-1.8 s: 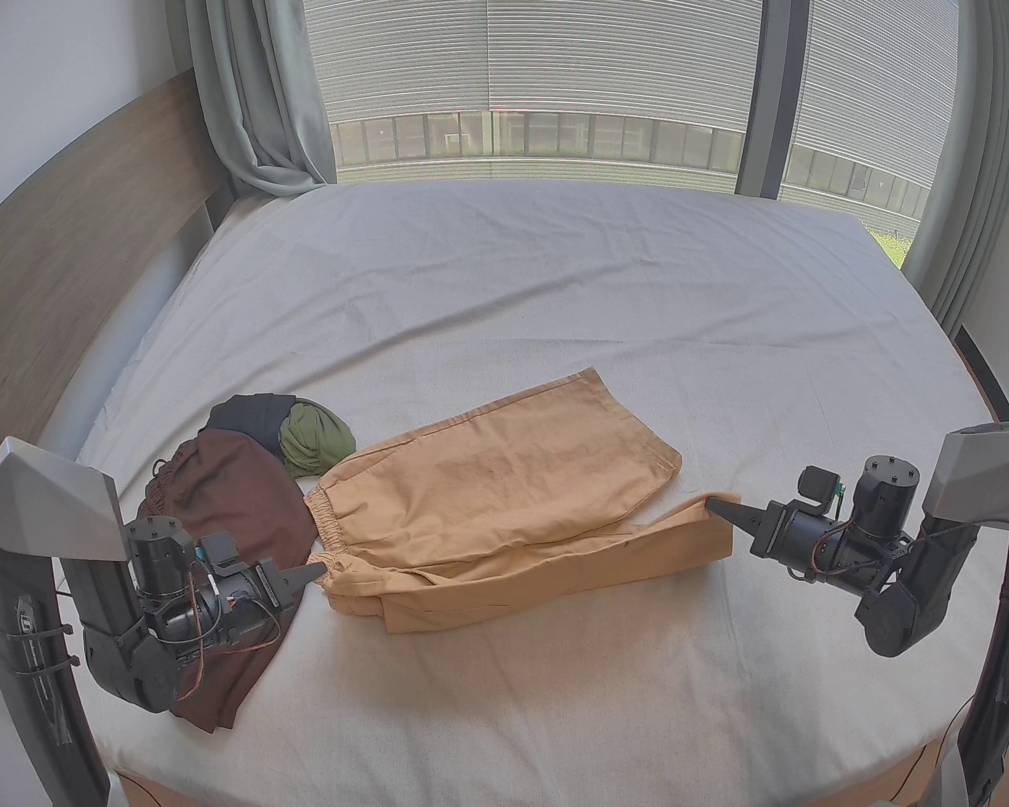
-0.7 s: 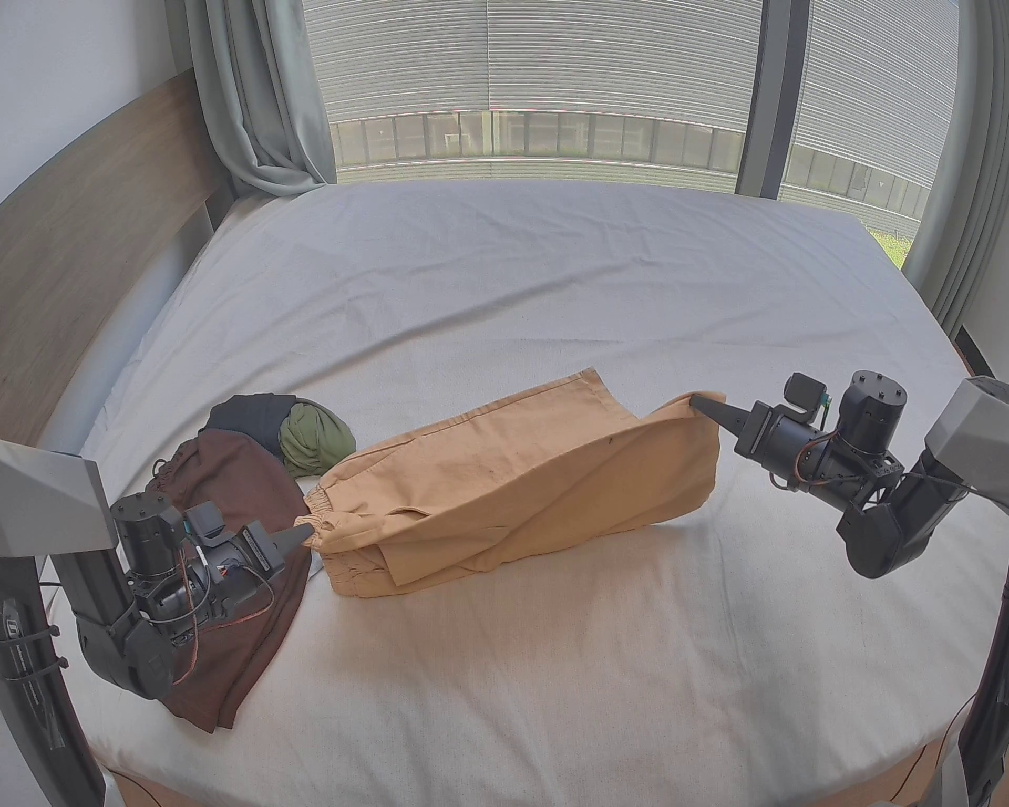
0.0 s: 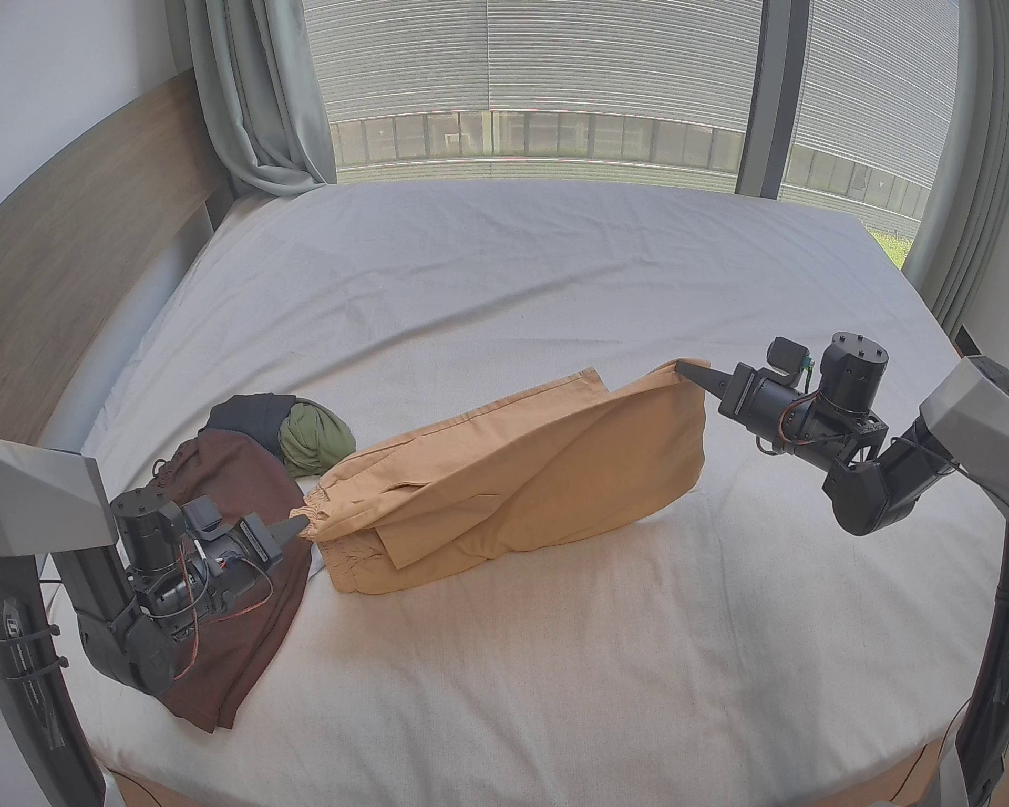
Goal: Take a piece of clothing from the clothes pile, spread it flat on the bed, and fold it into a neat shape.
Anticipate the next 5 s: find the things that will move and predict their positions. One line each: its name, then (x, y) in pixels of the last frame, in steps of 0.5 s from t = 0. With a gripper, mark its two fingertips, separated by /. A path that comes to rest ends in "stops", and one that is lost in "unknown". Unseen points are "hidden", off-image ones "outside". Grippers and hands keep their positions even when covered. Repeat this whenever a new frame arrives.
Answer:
robot's left gripper: (300, 521)/(303, 518) (294, 517)/(297, 515) (293, 510)/(296, 507) (297, 500)/(299, 497) (300, 501)/(303, 498) (285, 509)/(310, 477) (278, 506)/(308, 465) (288, 506)/(327, 474) (285, 515)/(335, 499) (284, 528)/(336, 515) (283, 529)/(334, 515)
robot's right gripper: (682, 362)/(683, 363) (671, 347)/(673, 348) (658, 342)/(660, 343) (635, 353)/(637, 354) (628, 357)/(630, 358) (614, 341)/(636, 350) (604, 327)/(641, 343) (618, 387)/(662, 389) (655, 451)/(696, 447) (643, 495)/(682, 495) (633, 498)/(671, 506)

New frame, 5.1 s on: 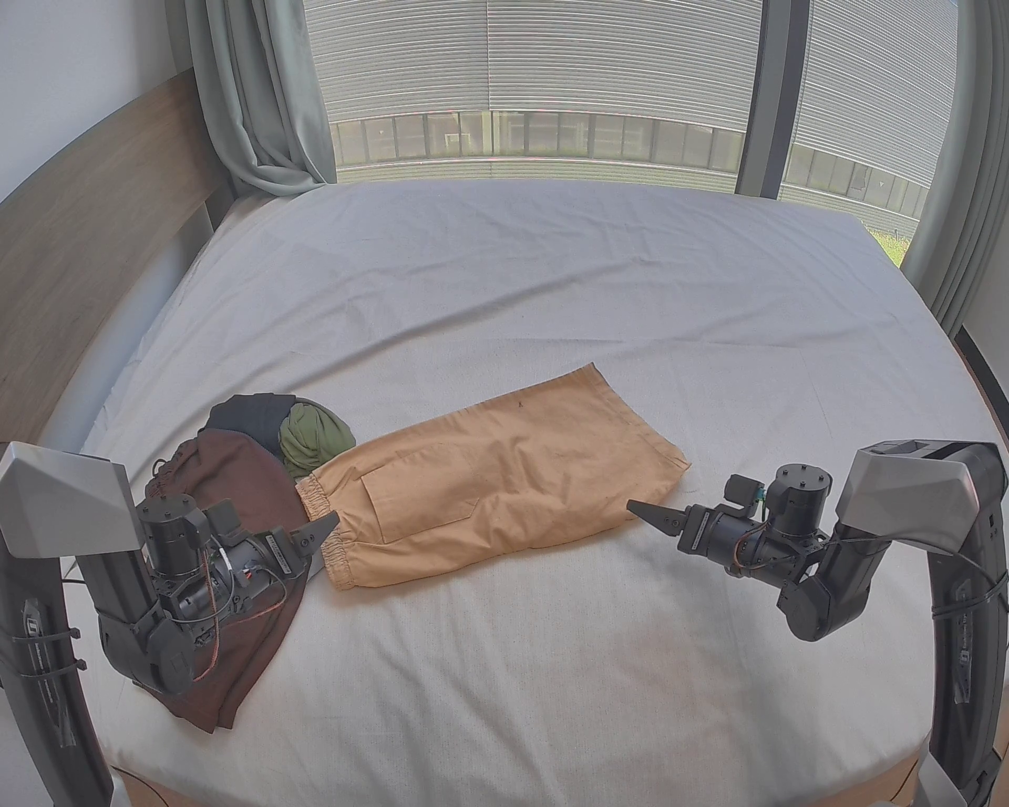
tan shorts: (495, 476) (495, 476) (495, 476) (495, 476) (495, 476) (504, 486) (527, 513) (549, 539) (563, 556) stops
robot's left gripper: (283, 529)/(334, 515) (282, 528)/(333, 514) (279, 525)/(330, 511) (278, 526)/(329, 512) (279, 527)/(329, 512) (279, 528)/(329, 512) (279, 530)/(329, 513) (281, 530)/(330, 514) (295, 540)/(343, 527) (305, 552)/(352, 546) (314, 565)/(360, 562)
robot's right gripper: (631, 501)/(669, 509) (624, 507)/(660, 516) (606, 500)/(643, 510) (570, 496)/(607, 508) (573, 500)/(597, 510) (590, 499)/(592, 499) (606, 528)/(609, 529) (654, 575)/(656, 576) (663, 588)/(679, 589) (639, 631)/(689, 630) (622, 638)/(674, 627)

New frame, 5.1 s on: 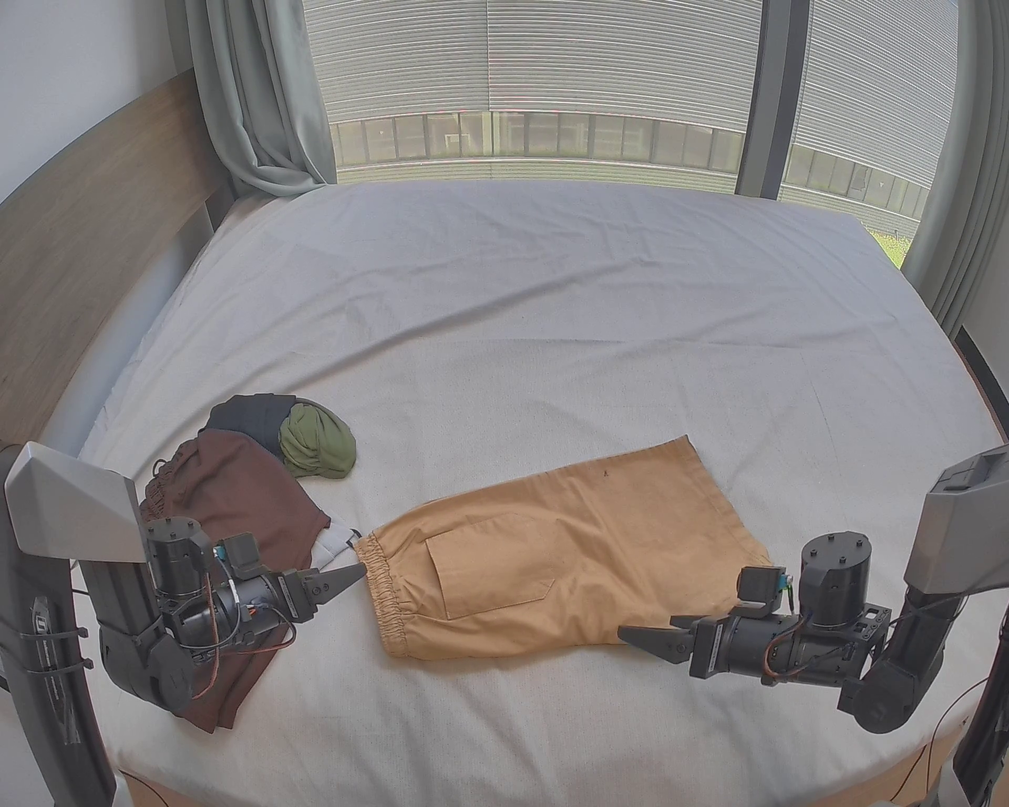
tan shorts: (564, 561) (564, 561) (564, 561) (564, 561) (564, 561) (564, 561) (564, 561) (564, 561) (561, 562) (551, 565) (538, 566)
robot's left gripper: (318, 570)/(363, 568) (335, 572)/(377, 577) (344, 594)/(385, 598) (361, 609)/(402, 613) (373, 597)/(412, 598) (384, 594)/(423, 591) (388, 604)/(427, 602) (401, 597)/(408, 597) (399, 604)/(405, 604) (389, 601)/(394, 600) (367, 587)/(371, 586)
robot's right gripper: (622, 623)/(674, 613) (629, 553)/(668, 545) (658, 522)/(694, 520) (650, 534)/(687, 532) (645, 542)/(682, 539) (638, 553)/(675, 548) (632, 560)/(670, 554) (626, 567)/(665, 559) (627, 568)/(665, 561) (635, 565)/(674, 557) (636, 564)/(676, 555)

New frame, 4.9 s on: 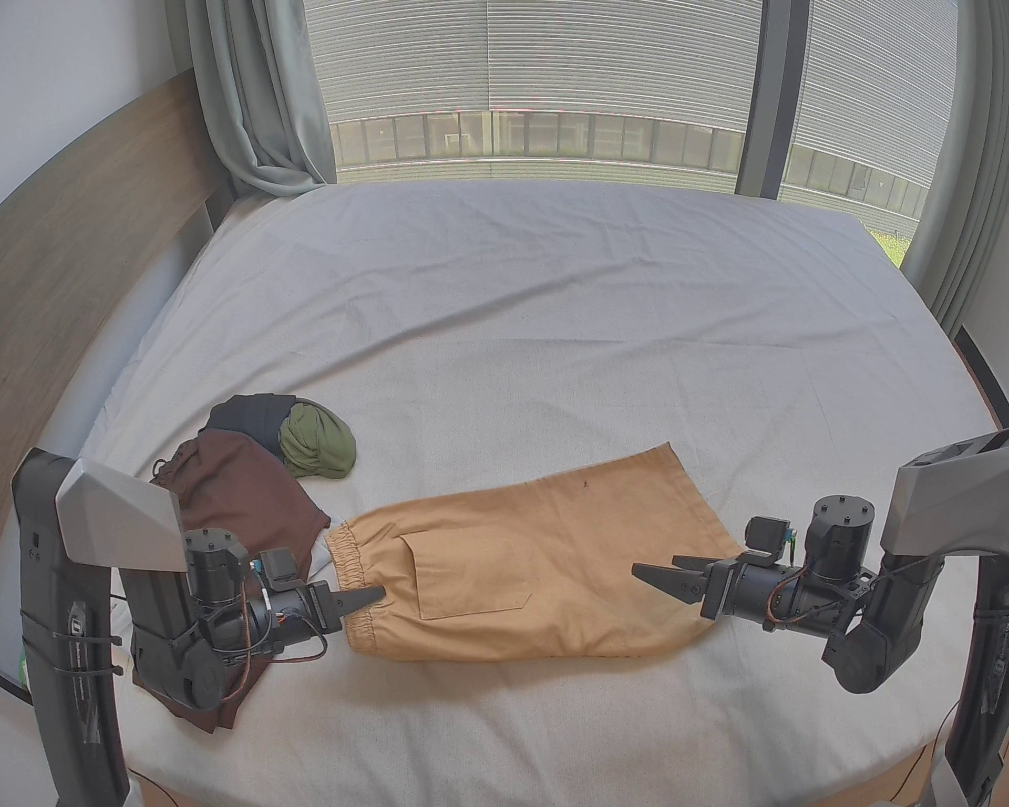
tan shorts: (541, 566) (527, 567) (503, 571) (498, 571) (520, 570) (541, 569) (555, 566) (571, 563) (581, 564) (590, 566) (593, 571)
robot's left gripper: (374, 589)/(378, 588) (357, 585)/(360, 583) (327, 576)/(331, 574) (335, 566)/(339, 565) (394, 547)/(398, 547) (439, 547)/(444, 547) (482, 540)/(487, 540) (529, 523)/(534, 523) (580, 522)/(585, 521) (597, 542)/(602, 542) (582, 545)/(616, 542)
robot's right gripper: (636, 564)/(676, 556) (636, 564)/(676, 555) (636, 561)/(676, 552) (634, 563)/(674, 553) (635, 561)/(675, 551) (640, 547)/(679, 538) (650, 531)/(690, 525) (678, 505)/(716, 505) (694, 487)/(731, 489) stops

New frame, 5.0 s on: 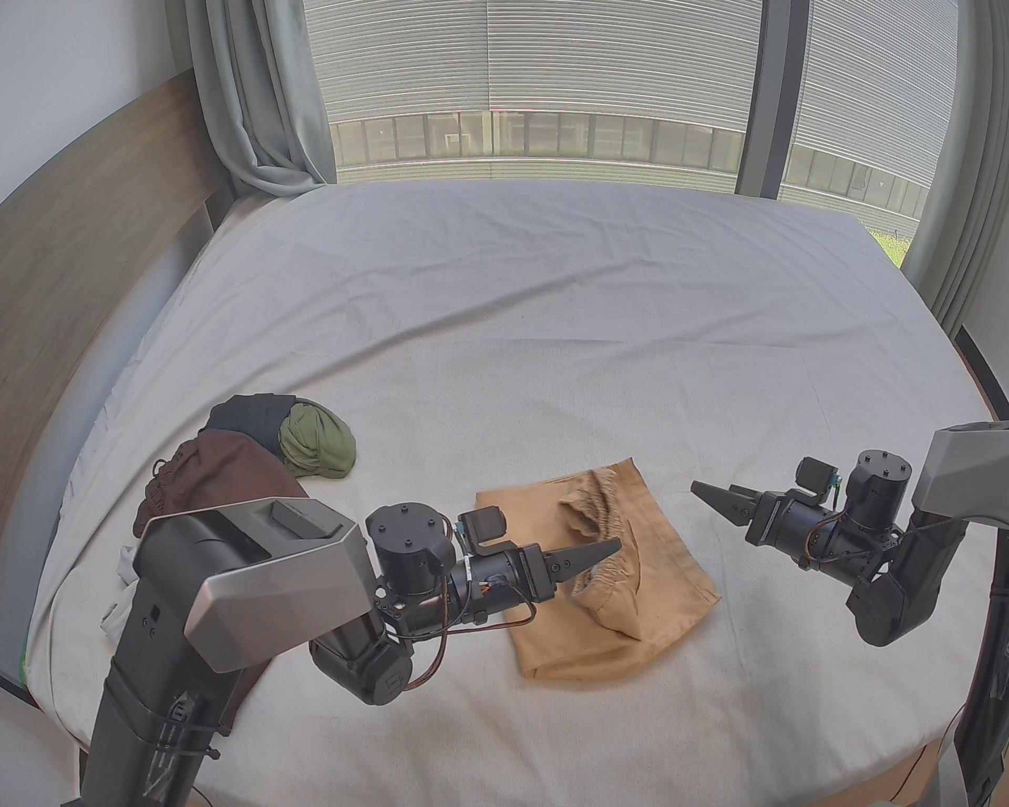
robot's left gripper: (582, 545)/(616, 542) (560, 541)/(601, 537) (512, 523)/(552, 517) (389, 487)/(413, 481) (293, 483)/(307, 495) (282, 497)/(315, 567) (290, 515)/(320, 590) (294, 526)/(325, 599) stops
robot's right gripper: (696, 483)/(733, 486) (694, 486)/(731, 488) (691, 489)/(729, 491) (688, 493)/(725, 494) (681, 496)/(720, 496) (683, 506)/(721, 505) (691, 528)/(729, 529) (686, 569)/(725, 573) (674, 589)/(713, 593) (655, 593)/(695, 594) (647, 594)/(688, 594)

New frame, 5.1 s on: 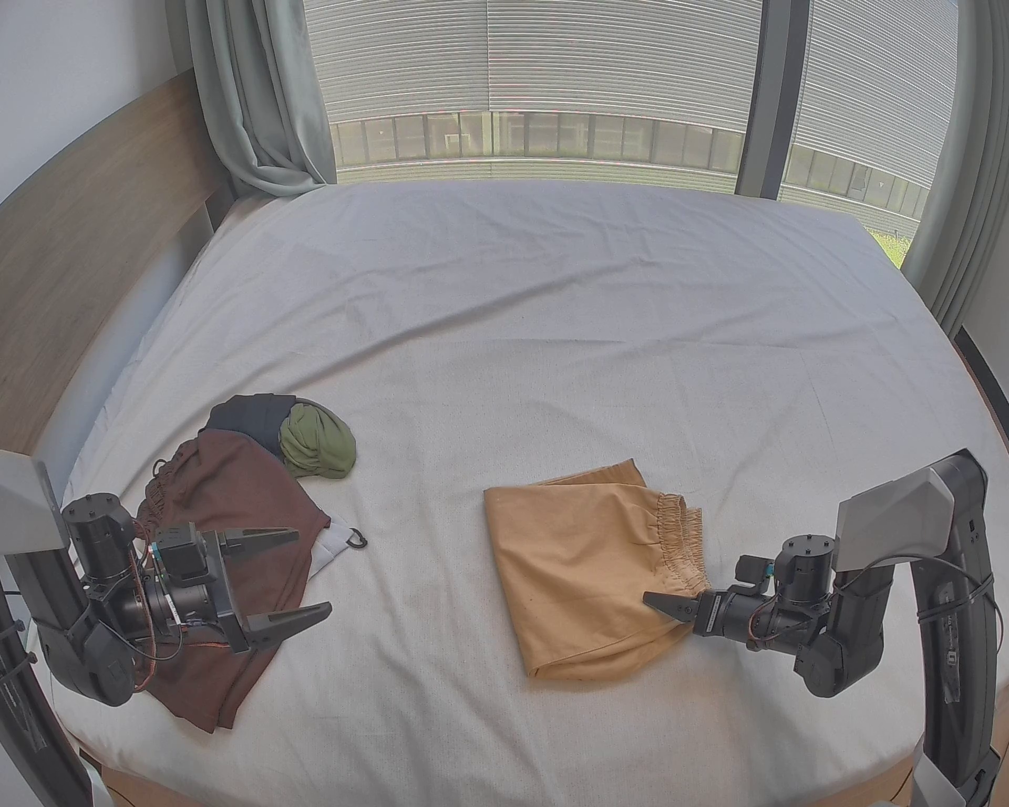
tan shorts: (596, 571) (598, 571) (598, 569) (595, 553) (593, 536) (593, 492) (593, 442) (593, 391) (582, 378) (570, 376) (553, 418)
robot's left gripper: (295, 533)/(325, 605) (296, 536)/(326, 607) (297, 538)/(327, 608) (299, 543)/(329, 613) (298, 545)/(328, 616) (300, 549)/(330, 620) (300, 550)/(330, 621) (300, 551)/(329, 621) (300, 553)/(330, 624) stops
robot's right gripper: (647, 594)/(688, 594) (666, 597)/(671, 597) (665, 595)/(671, 595) (661, 571)/(667, 571) (649, 519)/(654, 518) (644, 452)/(649, 451) (638, 392)/(643, 392) (619, 338)/(625, 339) (602, 332)/(608, 334) (593, 314)/(598, 316) (584, 386)/(590, 387)

